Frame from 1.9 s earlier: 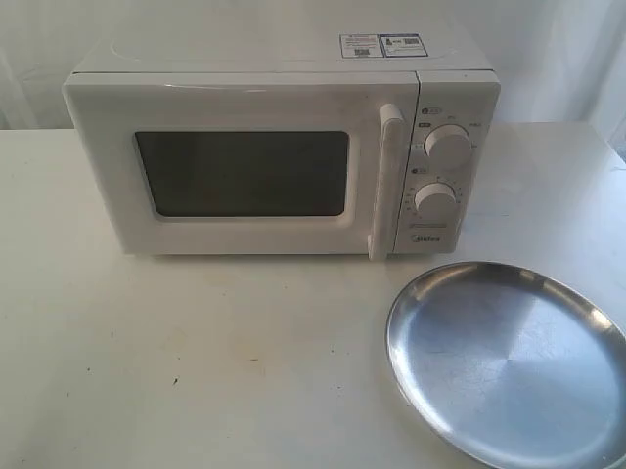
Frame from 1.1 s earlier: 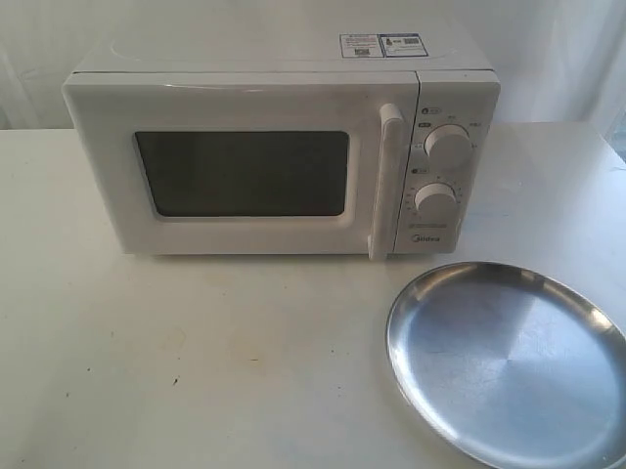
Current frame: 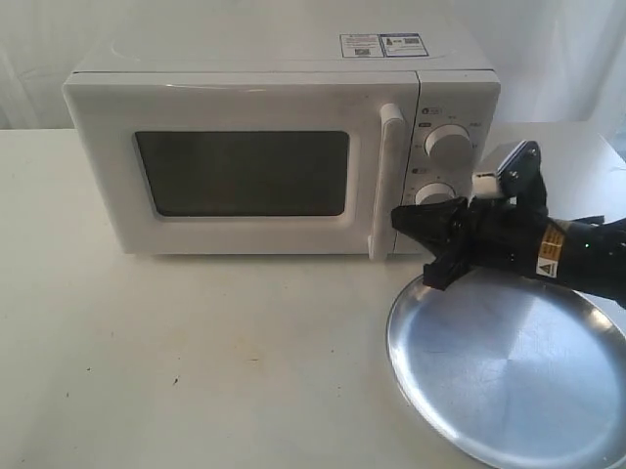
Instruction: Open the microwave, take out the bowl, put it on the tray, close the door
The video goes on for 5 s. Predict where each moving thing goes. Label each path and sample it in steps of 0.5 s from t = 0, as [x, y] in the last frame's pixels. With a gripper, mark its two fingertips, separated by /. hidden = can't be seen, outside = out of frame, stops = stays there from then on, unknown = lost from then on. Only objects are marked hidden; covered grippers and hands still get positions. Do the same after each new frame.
robot's right gripper: [392, 216]/[393, 215] [367, 246]/[384, 216] [384, 222]/[404, 195] [372, 223]/[390, 201] [362, 226]/[375, 206] [367, 210]/[374, 199] [350, 226]/[356, 213] [283, 283]/[283, 283] [357, 227]/[357, 227] [399, 197]/[399, 197] [391, 203]/[410, 179]

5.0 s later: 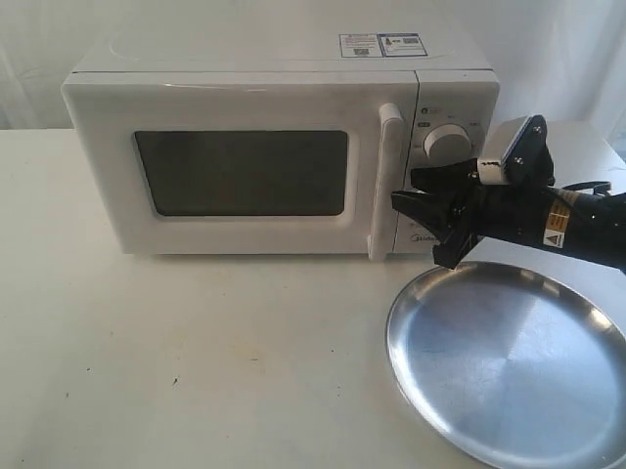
white microwave door: [248, 162] [245, 161] [244, 161] [244, 161] [244, 161] [243, 182] [240, 198] [235, 212] [236, 213] [241, 203] [240, 206]
robot's right gripper: [391, 202]/[409, 179] [368, 203]/[380, 186] [366, 215]/[380, 196] [363, 211]/[377, 194] [354, 215]/[366, 199] [330, 258]/[332, 245] [315, 292]/[318, 279] [283, 341]/[288, 327] [302, 321]/[312, 306] [367, 334]/[393, 308] [407, 214]/[408, 214]

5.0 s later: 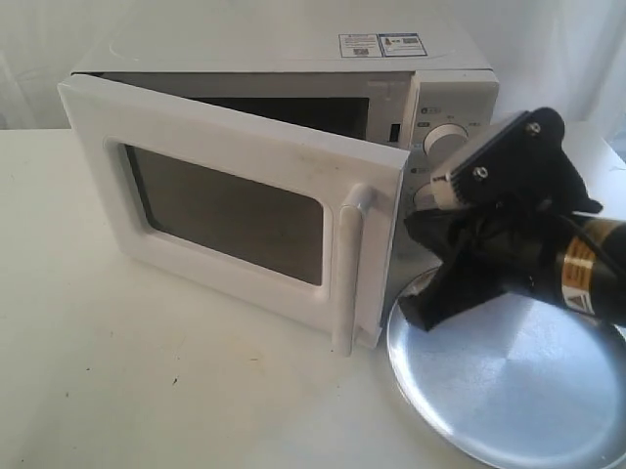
white microwave door: [240, 206] [238, 210] [121, 280] [71, 291] [51, 283] stops
robot's right gripper: [405, 219]/[405, 219] [392, 180]/[392, 180] [315, 254]/[315, 254] [310, 267]/[311, 267] [330, 258]/[330, 258] [318, 257]/[318, 257] [284, 246]/[284, 246] [267, 164]/[267, 164] [253, 190]/[269, 152] [249, 165]/[267, 128] [250, 157]/[267, 122]

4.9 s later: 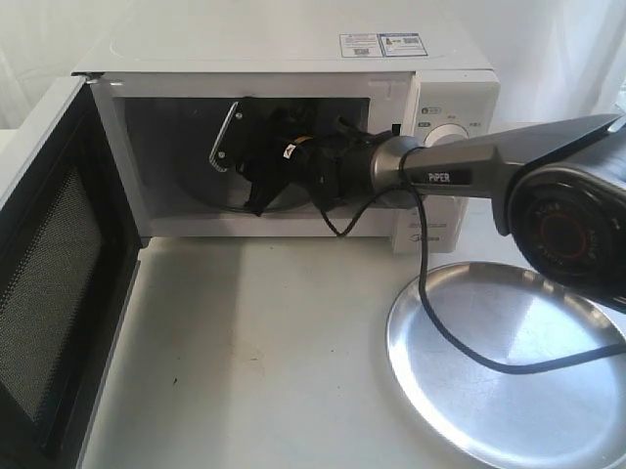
robot's right gripper: [249, 158]/[266, 123] [249, 157]/[263, 124] [217, 160]/[230, 133] [185, 184]/[196, 156] [219, 164]/[232, 138] [246, 153]/[262, 117] [240, 147]/[257, 109] [256, 148]/[273, 112] [275, 148]/[293, 115] [289, 127]/[290, 125] [281, 130]/[282, 129]

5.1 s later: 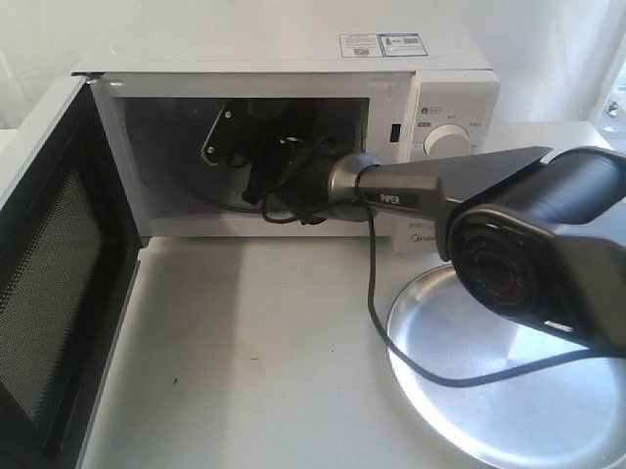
cream bowl: [278, 117] [274, 150] [271, 184] [402, 284] [551, 361] [537, 360] [524, 360] stops
robot's right gripper: [272, 133]/[273, 131] [237, 146]/[238, 145] [239, 202]/[239, 200] [350, 304]/[351, 302] [496, 361]/[497, 360] [477, 363]/[478, 362] [448, 371]/[487, 346] [246, 276]/[247, 275] [22, 111]/[22, 110] outside outside

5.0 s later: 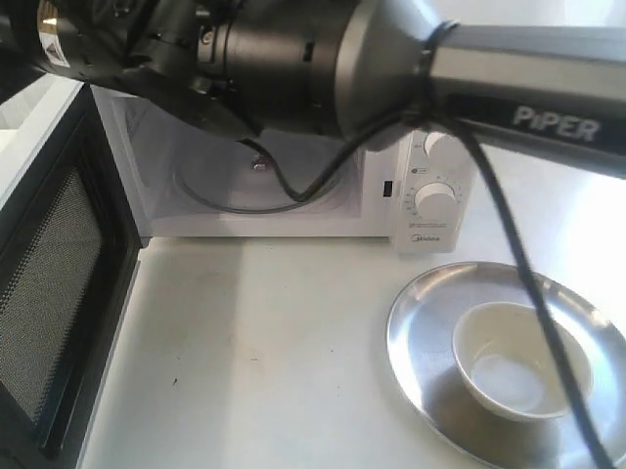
white microwave door: [51, 283] [51, 283] [51, 283] [127, 293] [211, 246] [226, 214] [240, 181] [248, 162] stops
robot's right gripper: outside outside outside outside [171, 1]/[171, 1] [221, 183]/[221, 183] [340, 144]/[340, 144] [142, 126]/[142, 126] [372, 187]/[372, 187] [443, 205]/[443, 205] [620, 230]/[620, 230]

